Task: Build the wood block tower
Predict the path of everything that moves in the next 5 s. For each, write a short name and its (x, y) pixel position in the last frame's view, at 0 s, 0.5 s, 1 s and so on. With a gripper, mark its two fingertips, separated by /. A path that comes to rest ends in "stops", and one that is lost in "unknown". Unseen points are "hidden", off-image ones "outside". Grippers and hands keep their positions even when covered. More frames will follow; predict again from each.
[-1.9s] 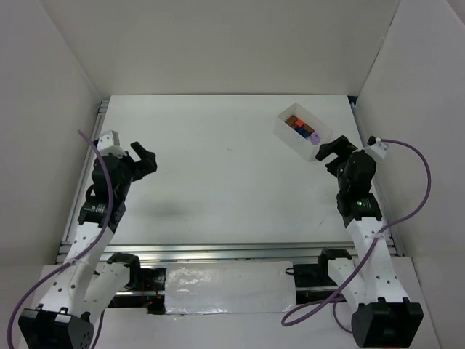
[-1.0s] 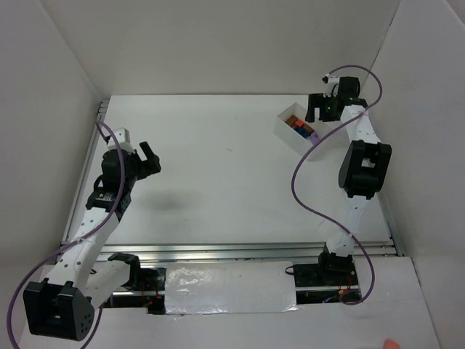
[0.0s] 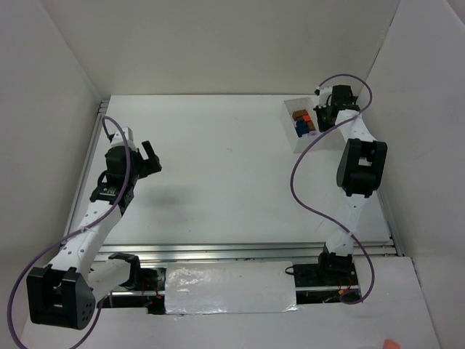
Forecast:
white plastic bin: (302, 126) (298, 130) (294, 132) (297, 140) (293, 146) (290, 156) (290, 157) (303, 134) (319, 111) (314, 125) (322, 133)
purple rectangular block: (311, 134) hidden hidden hidden hidden hidden hidden hidden (262, 153) stops
brown rectangular block: (299, 114) (294, 117) hidden hidden hidden hidden (225, 210) stops
brown arch block: (310, 125) hidden hidden hidden hidden hidden hidden (265, 172) stops
red cube: (307, 118) hidden hidden hidden hidden hidden (215, 167) stops
blue notched block: (302, 127) (300, 129) hidden hidden hidden hidden hidden (254, 186) stops
blue triangular block: (300, 132) (296, 137) hidden hidden hidden hidden (273, 167) hidden (274, 170) stops
robot's left gripper: (133, 164)/(157, 157) (131, 161)/(154, 154) (129, 160)/(153, 154) (132, 163)/(155, 157) (138, 164)/(161, 158) (141, 163)/(163, 159) (142, 162)/(164, 158) (143, 163)/(165, 159) (144, 161)/(166, 158) (148, 163)/(169, 160) (147, 164)/(169, 161)
robot's right gripper: (321, 130)/(321, 130) (317, 126)/(317, 126) (312, 127)/(312, 127) (299, 132)/(299, 132) (292, 140)/(292, 140) (283, 142)/(283, 142) (281, 142)/(281, 142) (303, 110)/(303, 110) (337, 118)/(337, 118) (327, 138)/(327, 138) (338, 138)/(338, 138)

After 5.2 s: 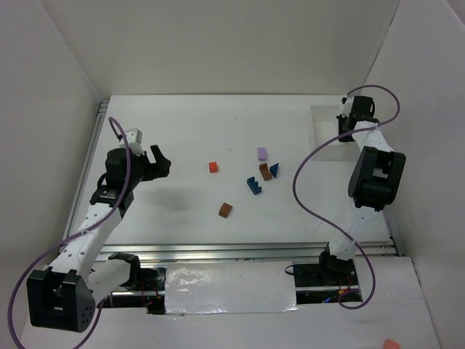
purple rectangular block: (262, 153) (262, 153) (262, 153) (262, 153) (260, 154) (252, 155) (221, 149) (211, 164) (209, 163) (207, 158) (204, 153)
robot's left gripper: (147, 164)/(169, 161) (147, 164)/(169, 162) (150, 163)/(172, 161) (153, 161)/(174, 160) (154, 161)/(175, 159) (161, 159)/(180, 160) (188, 153)/(200, 162) (200, 155)/(207, 165) (203, 158)/(209, 165) (206, 158)/(209, 163) (202, 156)/(207, 161)
robot's right gripper: (342, 140)/(343, 140) (323, 134)/(347, 131) (261, 135)/(283, 134) (251, 151)/(270, 152) (258, 155)/(265, 155) (249, 157)/(255, 157) (221, 151)/(222, 148) (210, 165)/(209, 164) (209, 164)/(208, 162) (210, 162)/(209, 159) (227, 163)/(226, 148)

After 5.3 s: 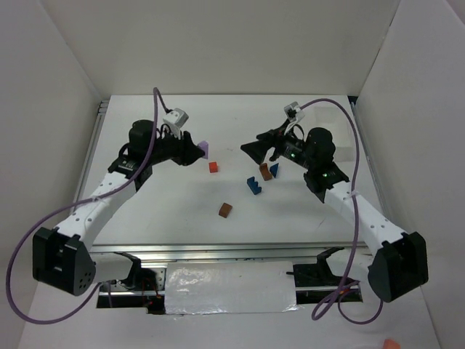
purple rectangular block: (203, 150) hidden hidden hidden (209, 192) (209, 192) hidden hidden hidden (209, 192) (209, 192)
robot's left gripper: (198, 149)/(205, 152) (197, 179)/(204, 184) (202, 188)/(209, 194) (203, 188)/(209, 193) (204, 186)/(211, 192) (201, 177)/(218, 190) (218, 192)/(236, 205) (222, 205)/(232, 213) (216, 204)/(224, 209) (192, 206)/(200, 211) (195, 201)/(203, 205)
robot's right gripper: (242, 145)/(256, 136) (269, 157)/(292, 156) (273, 162)/(297, 161) (274, 164)/(299, 164) (275, 165)/(299, 165) (274, 165)/(299, 164) (279, 168)/(304, 169) stops

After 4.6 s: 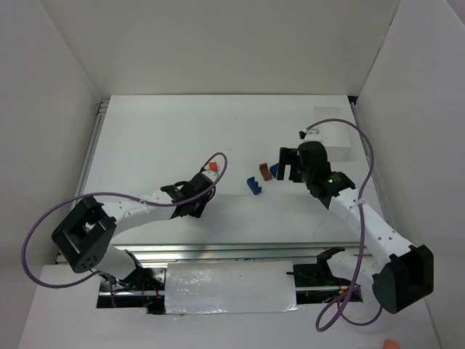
robot's left gripper: (190, 204)/(198, 209) (196, 201)/(203, 206) (195, 201)/(203, 205) (195, 200)/(203, 204) (193, 201)/(204, 207) (189, 196)/(208, 208) (189, 173)/(211, 184) (186, 185)/(207, 194) (181, 209)/(202, 215) (186, 193)/(207, 199) (186, 192)/(207, 198)
robot's right gripper: (280, 169)/(305, 170) (280, 170)/(305, 170) (281, 170)/(307, 170) (282, 170)/(307, 170) (282, 170)/(307, 170) (282, 169)/(307, 170) (281, 168)/(307, 168) (274, 175)/(299, 173) (274, 175)/(299, 173) (268, 177)/(292, 174) (256, 184)/(278, 178)

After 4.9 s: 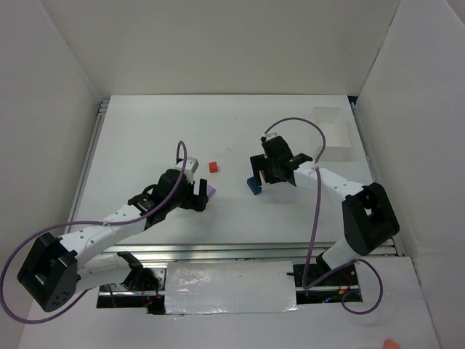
brown arch block: (265, 172) hidden hidden hidden hidden hidden (245, 153) (226, 167) (221, 169) (216, 170) (213, 171)
robot's left gripper: (186, 192)/(207, 198) (186, 192)/(207, 198) (189, 194)/(210, 200) (190, 194)/(211, 200) (190, 194)/(211, 200) (190, 192)/(211, 199) (205, 178)/(222, 188) (212, 163)/(218, 179) (213, 166)/(213, 184) (214, 167)/(216, 183) (214, 169)/(216, 179)
robot's right gripper: (258, 181)/(280, 176) (256, 184)/(276, 179) (257, 184)/(275, 179) (260, 178)/(275, 176) (260, 178)/(274, 176) (262, 176)/(269, 175) (243, 161)/(249, 159) (233, 176)/(233, 171) (230, 177)/(229, 172) (222, 178)/(222, 175) (219, 179)/(219, 175)

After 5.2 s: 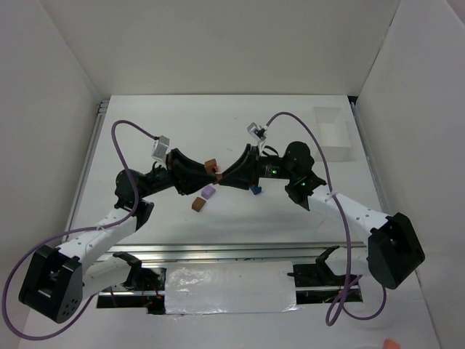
brown arch block: (213, 172) (213, 136) (214, 117) (207, 145) (200, 181) (199, 193) (201, 195) stops
robot's left gripper: (215, 170)/(216, 177) (214, 138)/(218, 145) (217, 87)/(225, 93) (203, 144)/(211, 148) (194, 187)/(203, 190) (194, 191)/(202, 195) (194, 194)/(202, 199) stops
robot's right gripper: (219, 180)/(219, 175) (229, 174)/(238, 162) (267, 152)/(284, 147) (278, 154)/(296, 153) (282, 157)/(298, 158) (281, 158)/(297, 160) stops

